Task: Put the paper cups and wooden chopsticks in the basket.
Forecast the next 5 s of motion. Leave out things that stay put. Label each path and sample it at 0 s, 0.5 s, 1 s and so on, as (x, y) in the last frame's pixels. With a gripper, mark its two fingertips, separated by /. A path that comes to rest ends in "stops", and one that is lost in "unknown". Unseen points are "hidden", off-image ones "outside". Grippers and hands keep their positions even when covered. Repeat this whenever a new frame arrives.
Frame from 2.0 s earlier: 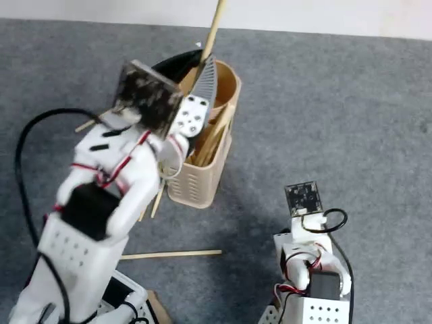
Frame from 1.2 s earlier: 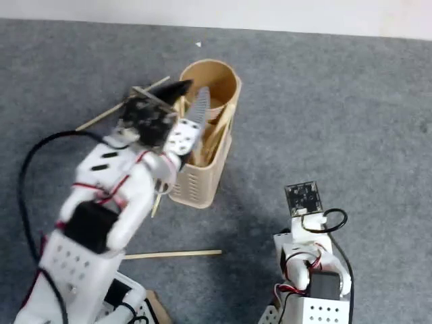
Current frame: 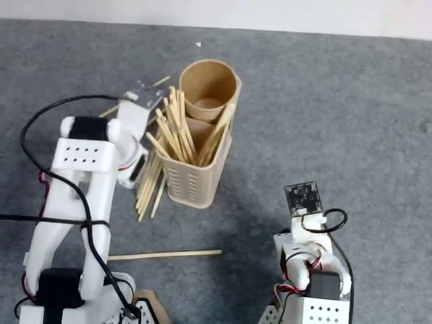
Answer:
wooden chopstick: (134, 137) (134, 137) (134, 137) (134, 136) (134, 135) (134, 134) (132, 132) (132, 132) (131, 129) (130, 125) (128, 122)
wooden chopstick: (140, 142) (140, 142) (140, 142) (140, 141) (140, 140) (139, 139) (135, 134) (135, 134) (133, 131) (131, 127) (130, 124)
wooden chopstick: (126, 134) (126, 134) (126, 134) (126, 134) (126, 133) (126, 132) (132, 126) (132, 126) (131, 124) (129, 122) (128, 119)
left gripper: (128, 146)/(144, 155) (133, 158)/(148, 164) (117, 151)/(134, 154) (117, 140)/(133, 145) (122, 129)/(137, 137) (128, 117)/(142, 130) (113, 97)/(129, 105) (124, 113)/(138, 126) (124, 114)/(134, 124) (123, 115)/(131, 122) (122, 115)/(128, 121)

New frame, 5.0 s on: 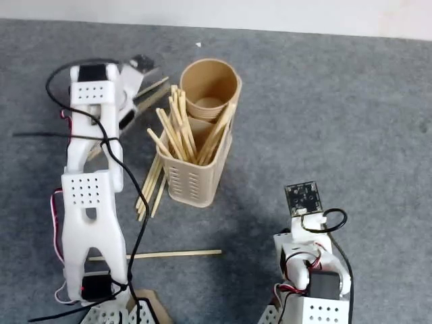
wooden chopstick: (128, 122) (160, 82) (191, 68) (221, 74) (227, 78) (219, 109) (210, 140) stops
wooden chopstick: (130, 124) (159, 81) (190, 63) (161, 189) (168, 243) (172, 249) (172, 249) (172, 249) (172, 250) (170, 252) (169, 246)
wooden chopstick: (128, 119) (141, 121) (144, 125) stops
left gripper: (122, 115)/(128, 121) (152, 87)/(158, 91) (185, 71)/(194, 75) (216, 75)/(223, 78) (217, 94)/(225, 98) (188, 127)/(198, 134) (162, 163)/(174, 175) (171, 206)/(177, 222) (179, 242)/(180, 260) (182, 249)/(183, 260) (186, 245)/(187, 251)

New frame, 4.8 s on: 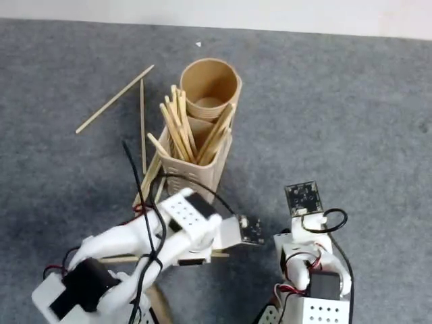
wooden chopstick: (169, 253) (170, 234) (183, 176) (193, 100) (191, 88) (184, 115) (182, 133) stops
wooden chopstick: (158, 258) (165, 240) (189, 203) (232, 211) stops
wooden chopstick: (154, 161) (154, 161) (154, 161) (154, 161) (154, 161) (154, 161) (154, 161) (154, 161) (152, 160) (144, 155) (139, 150)
left gripper: (184, 252)/(184, 259) (189, 234)/(190, 240) (201, 171)/(204, 178) (204, 78)/(212, 89) (197, 61)/(208, 66) (164, 55)/(181, 61) (126, 84)/(147, 89) (104, 137)/(122, 138) (136, 156)/(151, 159) (133, 151)/(145, 155) (130, 147)/(138, 150)

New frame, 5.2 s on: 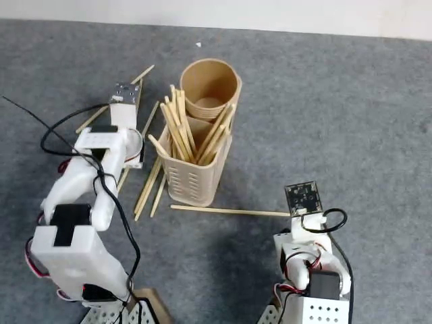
wooden chopstick: (134, 126) (126, 95) (118, 64) (172, 66) (226, 67) (215, 90) (211, 95) (211, 104) (213, 117) (217, 124) (224, 116)
wooden chopstick: (137, 148) (126, 118) (115, 88) (167, 85) (220, 82) (232, 100) (223, 108) (210, 124) (188, 150) (161, 149) (107, 129)
left gripper: (128, 146)/(136, 148) (119, 119)/(127, 121) (111, 92)/(117, 94) (162, 89)/(169, 91) (213, 85)/(221, 88) (204, 99)/(212, 103) (195, 109)/(204, 113) (185, 129)/(194, 134) (174, 153)/(182, 159) (144, 160)/(152, 166) (89, 158)/(97, 161)

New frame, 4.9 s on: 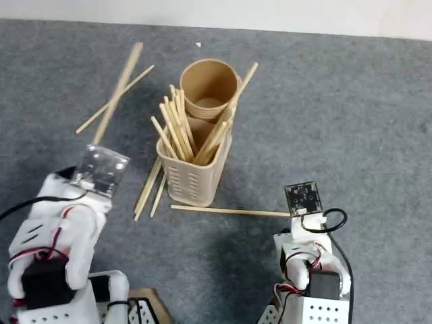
wooden chopstick: (107, 118) (108, 172) (109, 177) (111, 178) (116, 166) (116, 164) (114, 170) stops
wooden chopstick: (155, 167) (155, 167) (155, 167) (155, 167) (152, 165) (134, 153) (126, 95) (179, 69) (222, 72) (227, 86) (223, 103)
wooden chopstick: (156, 173) (156, 173) (156, 173) (156, 173) (153, 172) (135, 159) (125, 102) (176, 78) (217, 79) (223, 93) (220, 109)
left gripper: (86, 153)/(94, 157) (103, 176)/(111, 179) (120, 165)/(132, 171) (135, 158)/(150, 167) (142, 165)/(154, 171) (130, 154)/(138, 157) (119, 109)/(126, 112) (167, 91)/(175, 95) (200, 105)/(208, 109) (172, 126)/(183, 131) (132, 149)/(145, 155)

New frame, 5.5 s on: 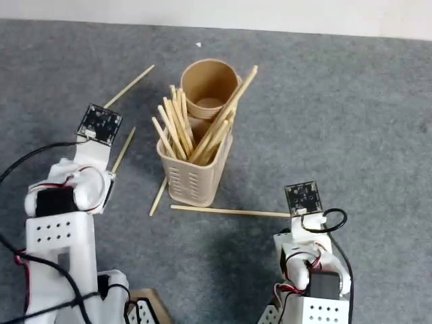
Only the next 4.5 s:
wooden chopstick: (115, 99) (115, 99) (115, 99) (114, 99) (113, 98) (112, 97) (96, 90) (95, 89) (98, 93) (101, 96)
wooden chopstick: (113, 171) (109, 170) (105, 169) (105, 152) (105, 131) (106, 110) (92, 107) (91, 107) (93, 108) (95, 109)
left gripper: (91, 171)/(108, 178) (95, 160)/(111, 167) (100, 149)/(114, 156) (99, 135)/(113, 142) (98, 121)/(112, 128) (96, 107)/(110, 113) (73, 102)/(89, 103) (56, 96)/(72, 95) (60, 106)/(75, 107) (65, 114)/(80, 116)

